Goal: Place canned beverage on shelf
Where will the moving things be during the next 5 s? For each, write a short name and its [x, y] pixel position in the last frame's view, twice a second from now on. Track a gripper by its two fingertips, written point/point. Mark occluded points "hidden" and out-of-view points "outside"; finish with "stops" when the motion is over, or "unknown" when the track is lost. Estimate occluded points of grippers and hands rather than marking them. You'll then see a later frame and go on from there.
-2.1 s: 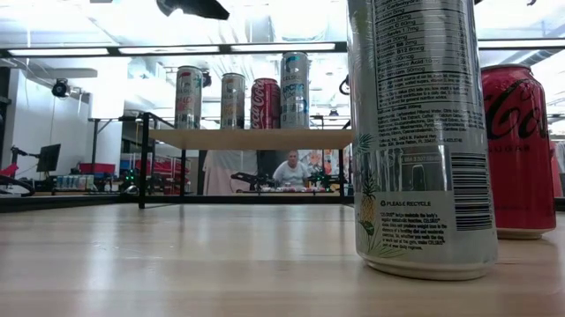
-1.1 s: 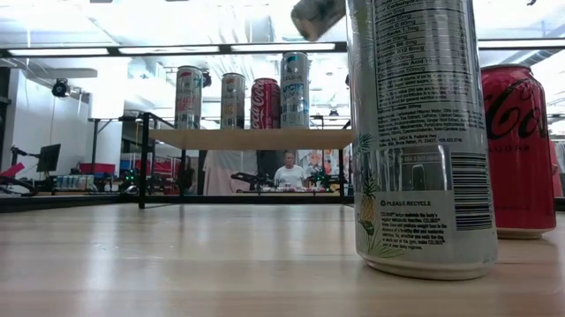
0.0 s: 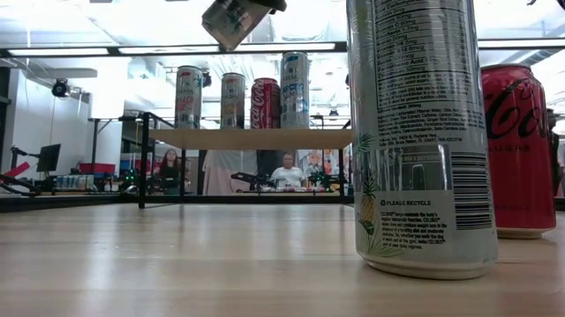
silver and pink Celsius can: [244, 11] [204, 25] [185, 70] [188, 83] [186, 89] stops
robot's left gripper: [274, 10]/[283, 8] [229, 26]/[238, 24] [198, 74]/[210, 70] [200, 88]/[212, 86] [198, 95]/[215, 94] [196, 80]/[214, 77] [190, 51]/[207, 43] [193, 19]/[211, 17] [176, 64]/[179, 66] [183, 81]/[183, 81] [170, 75]/[170, 75]

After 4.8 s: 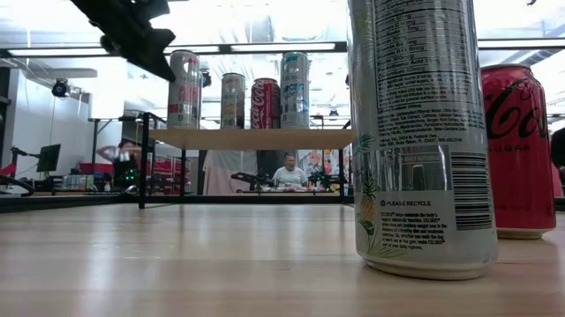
silver pineapple Celsius can: [420, 128] [420, 128] [420, 128] [420, 128] [420, 128] [417, 127] [413, 125] [408, 124] [338, 85] [243, 44] [227, 40]
robot's left gripper: [174, 80]/[174, 80] [196, 54]/[196, 54] [196, 73]/[196, 73] [187, 71]/[187, 71] [192, 70]/[192, 70] [208, 23]/[208, 23] outside outside outside outside [209, 31]/[211, 20]
robot's right gripper: outside outside outside outside outside outside outside outside/[380, 44] [339, 12]/[328, 42] [248, 9]/[258, 22] [233, 3]/[243, 14]

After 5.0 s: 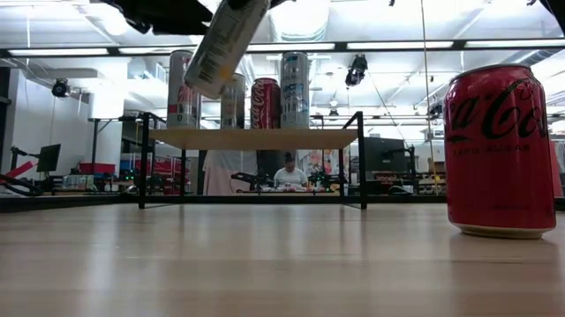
silver pineapple Celsius can: [227, 41] [221, 32] [217, 13] hidden hidden hidden hidden hidden [224, 68] [229, 86] [230, 92]
robot's left gripper: [208, 30]/[210, 19] [223, 48]/[232, 45] outside outside outside outside outside outside outside outside outside
robot's right gripper: [235, 4]/[244, 15] outside/[241, 12] outside outside outside outside outside [214, 13]/[237, 24] [222, 41]/[245, 46] [224, 63]/[247, 68] [227, 70]/[248, 75]

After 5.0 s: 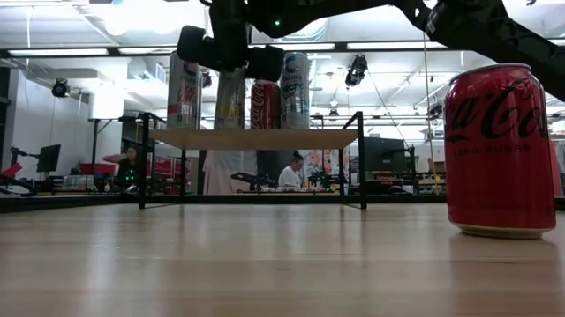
robot's left gripper: outside outside outside [208, 6]/[208, 6] [222, 40]/[222, 40] [220, 51]/[220, 51] [223, 56]/[223, 56] [222, 56]/[222, 56] [218, 51]/[218, 51] [223, 54]/[223, 54] [222, 54]/[222, 54]
robot's right gripper: [227, 70]/[248, 75] [218, 71]/[252, 78] outside [282, 21]/[282, 22] [263, 32]/[263, 32] [243, 44]/[243, 44] [236, 56]/[236, 56] [234, 55]/[234, 55] [234, 50]/[234, 50] [241, 57]/[241, 57] [237, 50]/[237, 50]

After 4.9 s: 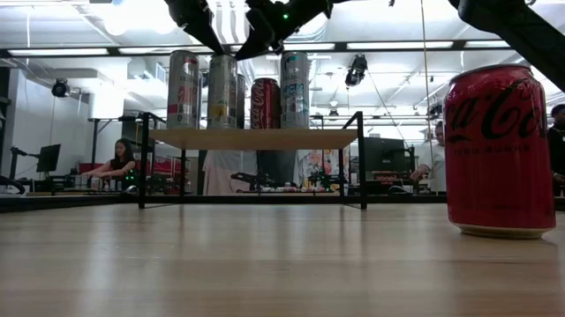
red Coca-Cola Zero can: [498, 151] [498, 151] [498, 151] [498, 151] [498, 151] [498, 151] [498, 151] [498, 151] [498, 151] [487, 144] [384, 51]
robot's left gripper: [221, 55]/[221, 55] [218, 51]/[218, 51] [217, 59]/[217, 59] [216, 59]/[216, 59] [216, 54]/[216, 54] outside outside outside outside outside outside
robot's right gripper: [239, 54]/[239, 54] [232, 56]/[232, 57] [235, 56]/[235, 56] [231, 51]/[231, 51] [230, 40]/[230, 40] outside outside [508, 31]/[511, 34] [476, 31]/[511, 59] [466, 139]/[495, 140] [376, 25]/[402, 48]

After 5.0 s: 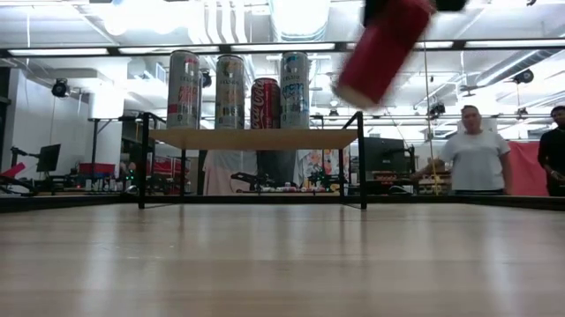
red Coca-Cola Zero can: [384, 51] [357, 28] [357, 44] [353, 40] [338, 39] [298, 45] [260, 63] [262, 85] [263, 95] stops
robot's left gripper: outside [305, 5]/outside [328, 38]/[355, 33] [334, 49]/[365, 45] [333, 42]/[357, 41] [288, 47]/[308, 47] [249, 76]/[271, 68] [255, 100]/[278, 94] [251, 106]/[276, 99] [254, 98]/[284, 88] [253, 86]/[284, 77]
robot's right gripper: [376, 25]/[402, 48] outside/[367, 22] [350, 17]/[366, 37] [347, 11]/[362, 33] outside/[362, 26] outside outside outside outside stops

